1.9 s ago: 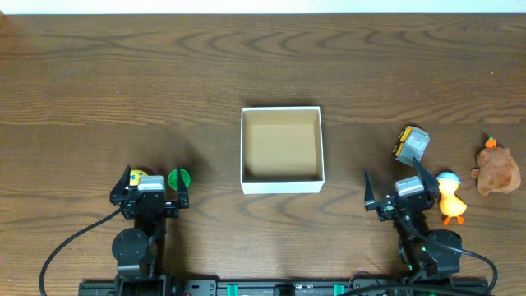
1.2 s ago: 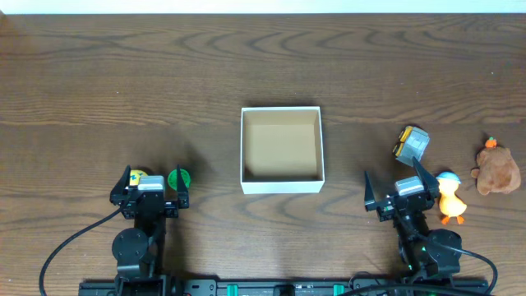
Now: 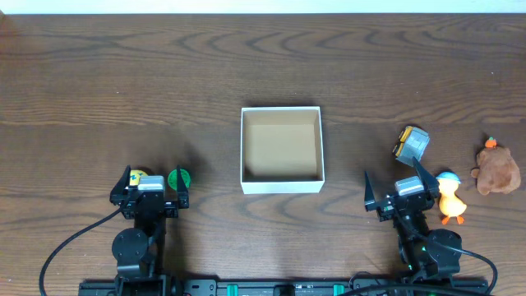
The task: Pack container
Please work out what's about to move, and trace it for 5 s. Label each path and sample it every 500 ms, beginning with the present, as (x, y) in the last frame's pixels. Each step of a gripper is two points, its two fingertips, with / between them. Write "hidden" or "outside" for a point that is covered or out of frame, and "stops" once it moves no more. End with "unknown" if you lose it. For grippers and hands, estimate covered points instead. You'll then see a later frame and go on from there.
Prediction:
robot's left gripper: (130, 167)/(176, 168) (130, 167)/(176, 168) (130, 167)/(176, 168) (130, 167)/(176, 168) (130, 167)/(176, 168) (130, 167)/(176, 168) (130, 167)/(176, 168) (137, 170)/(180, 166) (144, 158)/(187, 152) (152, 156)/(193, 146) (152, 155)/(193, 146)
robot's right gripper: (367, 172)/(412, 160) (366, 172)/(412, 160) (366, 172)/(412, 160) (366, 172)/(412, 160) (367, 172)/(412, 160) (368, 172)/(413, 160) (370, 169)/(413, 165) (382, 144)/(425, 148) (386, 100)/(431, 107) (405, 124)/(441, 144) (400, 115)/(435, 134)

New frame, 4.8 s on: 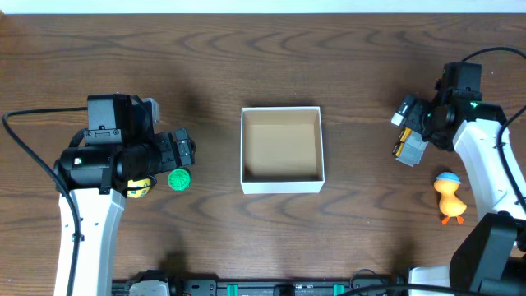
gray and yellow toy truck: (411, 146) (411, 146) (411, 146) (410, 146) (409, 146) (401, 140) (344, 124) (302, 127) (296, 139) stops
robot's right gripper: (399, 114)/(434, 133) (399, 124)/(433, 145) (404, 126)/(434, 146) (402, 131)/(429, 149) (409, 134)/(423, 144) (405, 134)/(420, 143) (339, 95)/(358, 97) (289, 126)/(307, 125) (289, 132)/(306, 132) (285, 130)/(309, 130) (312, 97)/(351, 101)

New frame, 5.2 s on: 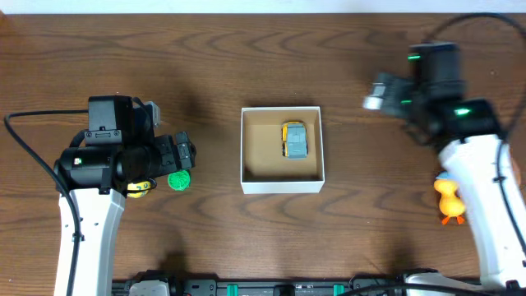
brown plush capybara: (496, 169) (496, 169) (496, 169) (495, 169) (491, 163) (430, 104) (306, 100) (278, 133) (266, 145) (262, 144) (260, 133)
robot's right gripper: (379, 88)/(422, 102) (482, 119)/outside (492, 151)/outside (483, 166)/(513, 183) (498, 168)/(501, 169) (431, 97)/(434, 98) (308, 103)/(312, 102) (275, 142)/(279, 142) (264, 144)/(268, 145) (256, 148)/(274, 147) (254, 137)/(275, 136)

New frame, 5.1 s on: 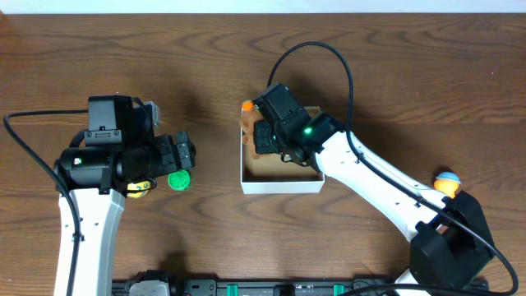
brown plush capybara: (260, 131) (268, 137) (266, 144) (264, 145) (264, 145) (264, 144) (265, 143) stops
robot's right gripper: (258, 136)/(271, 135) (271, 139)/(273, 139) (267, 149)/(275, 148) (250, 147)/(288, 146) (252, 136)/(278, 133) (255, 148)/(255, 148) (264, 143)/(264, 143) (257, 140)/(262, 139) (300, 106)/(336, 106) (409, 137)/(448, 157) (430, 165)/(464, 190)

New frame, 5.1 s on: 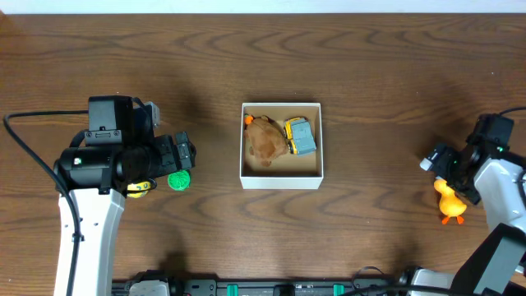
yellow duck with blue cap: (450, 197) (450, 197) (444, 196) (422, 172) (350, 133) (300, 153) (284, 170) (283, 170) (275, 171) stops
robot's right gripper: (430, 164)/(463, 188) (428, 173)/(454, 191) (441, 182)/(441, 182) (421, 162)/(422, 162) (339, 109)/(339, 109) (286, 147)/(287, 146) (269, 172)/(276, 168) (272, 159)/(290, 149) (309, 131)/(312, 130) (291, 125)/(291, 125) (279, 115)/(279, 115)

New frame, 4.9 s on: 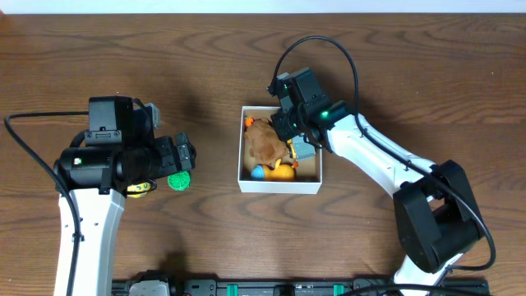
gray and yellow toy truck: (301, 141) (302, 129) stops
brown plush capybara: (265, 141) (267, 128) (268, 124) stops
yellow duck with blue cap: (275, 171) (275, 157) (275, 152) stops
white open box: (280, 150) (282, 136) stops
robot's left gripper: (153, 162)/(193, 152) (153, 162)/(193, 152) (153, 162)/(193, 152) (146, 167)/(187, 155) (85, 179)/(118, 143) (107, 184)/(136, 153) (124, 204)/(151, 174) (123, 199)/(149, 170) (124, 202)/(151, 173) (132, 201)/(148, 183) (136, 196)/(144, 188)
robot's right gripper: (279, 119)/(279, 119) (284, 99)/(284, 99) (265, 111)/(285, 101) (327, 94)/(366, 91) (363, 121)/(400, 129) (362, 125)/(399, 133) stops

